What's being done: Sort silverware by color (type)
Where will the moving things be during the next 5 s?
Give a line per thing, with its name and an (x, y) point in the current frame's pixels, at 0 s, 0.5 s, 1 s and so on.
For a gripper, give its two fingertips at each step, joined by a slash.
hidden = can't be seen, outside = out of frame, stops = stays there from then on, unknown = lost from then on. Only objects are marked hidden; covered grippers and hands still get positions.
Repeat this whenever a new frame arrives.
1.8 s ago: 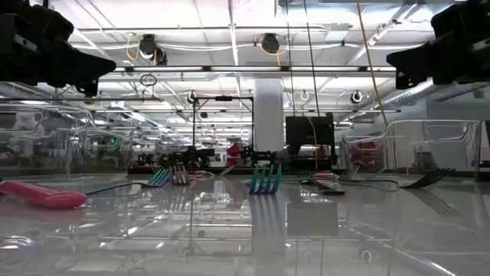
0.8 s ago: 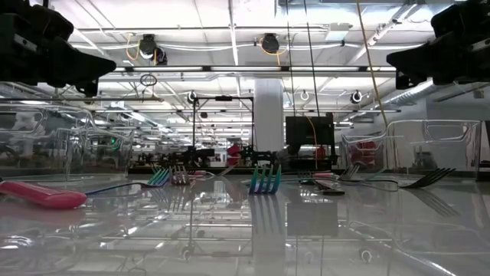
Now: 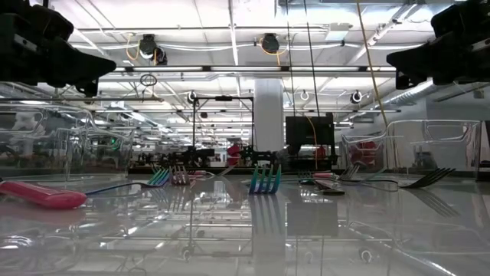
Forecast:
robot's left gripper: (115, 68)/(115, 68) (115, 68)/(115, 68) (115, 68)/(115, 68) (115, 68)/(115, 68) (115, 69)/(115, 69) (115, 69)/(115, 69) (115, 66)/(115, 66) (111, 27)/(111, 27) outside outside outside
robot's right gripper: (392, 68)/(391, 69) (392, 67)/(391, 67) (391, 58)/(390, 59) (386, 10)/(386, 10) outside outside outside outside outside outside outside

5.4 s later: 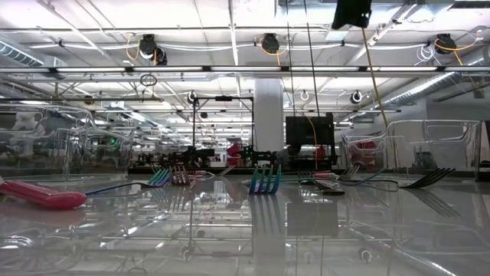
black metal fork: (395, 181) (395, 181) (395, 181) (395, 181) (395, 181) (395, 181) (401, 181) (410, 175) (399, 147) (366, 107) (322, 64)
robot's left gripper: outside outside outside outside outside outside outside outside outside (193, 2)/(193, 2) (211, 7)/outside
robot's right gripper: (334, 25)/(334, 25) (364, 84)/(367, 86) (381, 102)/(391, 107) (396, 134)/(412, 140) (391, 147)/(405, 155) (398, 182)/(413, 186) (401, 186)/(411, 188) (412, 184)/(413, 184) (397, 148)/(397, 149) (350, 104)/(350, 104) (317, 62)/(317, 62)

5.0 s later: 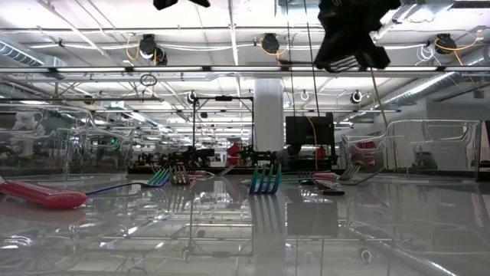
black metal fork: (322, 64) (305, 35) (295, 19) (292, 14) (291, 16) (290, 20) (288, 22) (287, 24) stops
robot's left gripper: (211, 7)/outside outside outside outside outside outside outside outside outside outside outside
robot's right gripper: (317, 62)/(317, 62) (294, 25)/(294, 25) (288, 7)/(288, 8) (286, 6)/(286, 7) (284, 12)/(284, 12) (287, 20)/(287, 20) (286, 21)/(287, 21) (284, 25)/(284, 25) stops

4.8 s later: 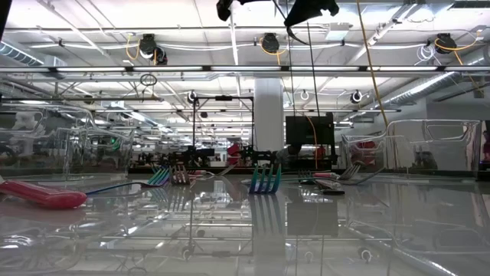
black metal fork: (288, 25) (293, 27) (304, 16) (308, 4) (308, 1) (305, 1) hidden hidden hidden (332, 7) (359, 42)
robot's right gripper: (285, 25)/(286, 26) (285, 22)/(293, 28) outside/(300, 14) outside outside outside outside outside outside outside (327, 26)/(327, 27)

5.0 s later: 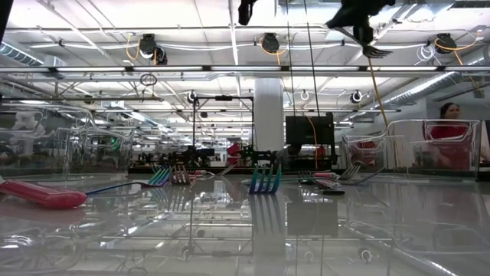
black metal fork: (359, 42) (373, 73) (388, 104) (387, 112) (384, 117) (384, 134) (382, 151) (378, 172) stops
robot's left gripper: outside outside (286, 1)/outside (287, 1)/outside (286, 1)/outside outside outside outside outside (284, 4)/outside (260, 34)/(265, 20)
robot's right gripper: (327, 26)/(327, 27) (342, 59)/(342, 59) (354, 105)/(354, 105) (347, 103)/(347, 103) (353, 112)/(354, 112) (354, 130)/(354, 130) (356, 148)/(358, 148) (359, 150)/(363, 152) (356, 137)/(367, 142) (352, 95)/(363, 102) (350, 71)/(360, 80)

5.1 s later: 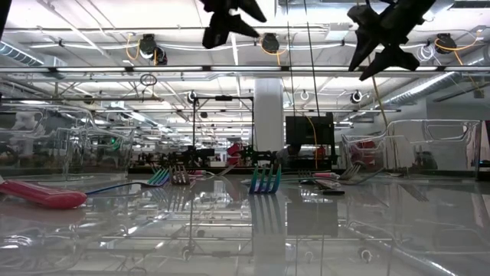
robot's left gripper: (257, 40)/(263, 26) (265, 58)/(277, 44) (281, 50)/(296, 36) (292, 69)/(308, 54) (307, 113)/(325, 100) (306, 142)/(324, 131) (296, 147)/(313, 139) (297, 148)/(315, 141) (304, 171)/(324, 165) (303, 175)/(321, 170) (307, 181)/(317, 178)
robot's right gripper: (349, 71)/(359, 80) (356, 67)/(362, 77) (374, 62)/(377, 73) (379, 56)/(380, 68) (379, 54)/(380, 67) (375, 57)/(377, 69) (371, 56)/(374, 68) (370, 57)/(374, 68) (367, 58)/(371, 69) stops

